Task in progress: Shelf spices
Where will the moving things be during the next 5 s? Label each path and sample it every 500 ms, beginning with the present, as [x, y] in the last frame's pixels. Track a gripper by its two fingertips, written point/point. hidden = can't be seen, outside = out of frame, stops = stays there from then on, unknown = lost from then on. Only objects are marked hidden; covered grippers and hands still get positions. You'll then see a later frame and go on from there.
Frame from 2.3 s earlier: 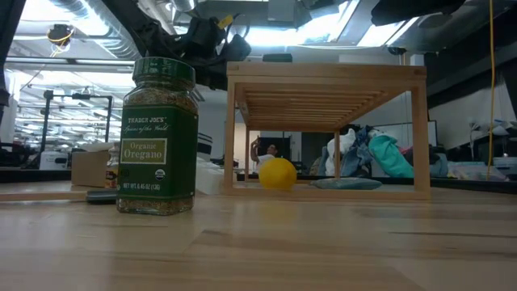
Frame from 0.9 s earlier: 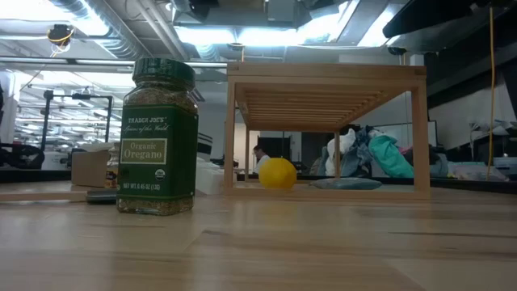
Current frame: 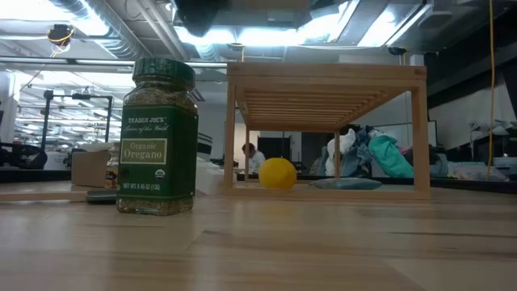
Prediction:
green black pepper tin: hidden [307, 2] hidden hidden hidden [478, 28] [466, 54] [460, 85] [460, 118] [459, 145] [461, 149]
oregano jar with green lid: [158, 137] [158, 137] [158, 137] [158, 137] [158, 137] [158, 137] [158, 137] [158, 137] [151, 137] [141, 137] [141, 137]
robot's left gripper: outside outside outside outside [486, 29]/outside [471, 67]/[498, 52] [456, 97]/[473, 86] [452, 119]/[466, 113] [455, 150]/[468, 145] [456, 175]/[469, 171] [456, 176]/[470, 173]

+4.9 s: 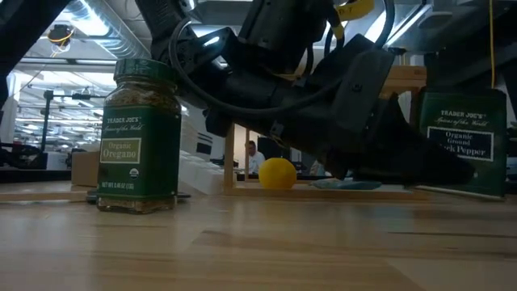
green black pepper tin: [460, 144] [465, 161] stops
robot's left gripper: [455, 176]/[468, 173] [458, 177]/[482, 172] [468, 119]/[493, 103] outside outside outside [132, 10]/outside [122, 45]/[106, 29] [123, 51]/[112, 38] [118, 54]/[106, 41] [112, 79]/[103, 70]
robot's right gripper: outside outside outside outside outside outside outside [473, 48]/[465, 59] [450, 56]/[435, 68] [507, 54]/[478, 72] [504, 52]/[476, 70]

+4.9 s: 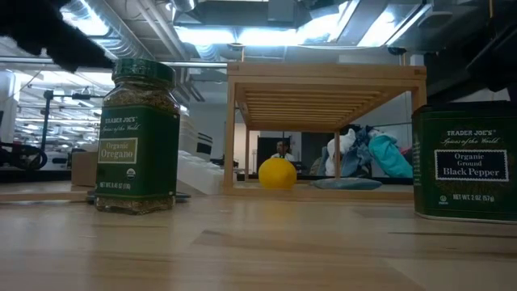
robot's left gripper: [115, 65]/[105, 55] [111, 75]/[98, 65] [114, 38]/[99, 31] [134, 47]/[128, 43] [145, 56]/[141, 50] [135, 87]/[123, 74] stops
robot's right gripper: [504, 53]/[476, 71] [493, 49]/[468, 66] [474, 47]/[454, 63] [473, 47]/[453, 63] [474, 48]/[453, 63] [470, 44]/[450, 59] [465, 37]/[446, 54] [449, 33]/[435, 49] outside [458, 23]/[450, 31] [481, 31]/[465, 44]

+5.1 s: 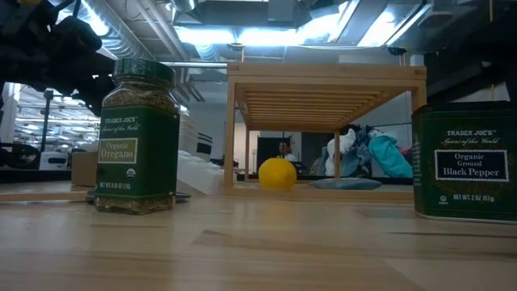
green black pepper tin: [468, 162] [468, 162] [468, 162] [468, 162] [468, 162] [468, 162] [468, 162] [468, 162] [453, 142] [437, 121] [413, 40]
robot's right gripper: [483, 33]/[465, 47] [487, 50]/[459, 70] [508, 47]/[475, 68] outside/[490, 60] [506, 48]/[483, 67] outside/[478, 98] outside/[473, 131] [482, 124]/[435, 148] [407, 150]/[395, 165] [390, 126]/[389, 134] [381, 2]/[378, 21]

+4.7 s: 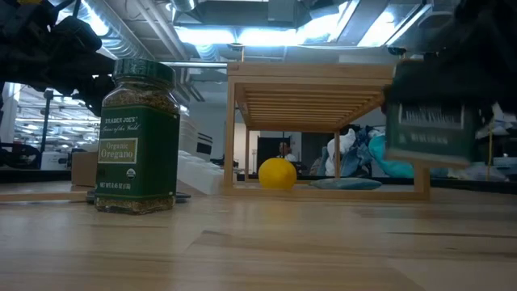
green black pepper tin: [431, 112] [393, 8] [329, 29] [303, 48] [277, 67] [272, 71] stops
robot's right gripper: [384, 93]/[382, 104] outside [310, 8]/[308, 19] [270, 29]/[269, 36] [258, 65]/[258, 70] [254, 67]/[254, 72] [255, 61]/[255, 76] [288, 14]/[284, 36] outside outside outside/[459, 16]

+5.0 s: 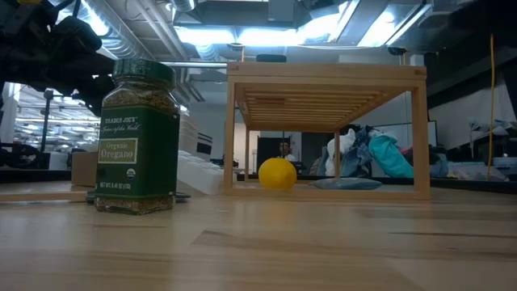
robot's left gripper: [135, 88]/[123, 73] [135, 88]/[123, 73] [130, 89]/[120, 68] [120, 93]/[104, 73] [101, 87]/[76, 66] [79, 101]/[47, 80] [90, 107]/[54, 89] [111, 118]/[76, 101] [136, 149]/[100, 138] [139, 152]/[101, 141] [139, 152]/[101, 140]
robot's right gripper: outside/[459, 16] outside outside/[370, 8] outside/[316, 81] outside/[300, 89] [195, 57]/[249, 113] [155, 95]/[218, 128] [143, 97]/[205, 132] [143, 98]/[204, 133] [88, 112]/[165, 146] [98, 122]/[155, 141]

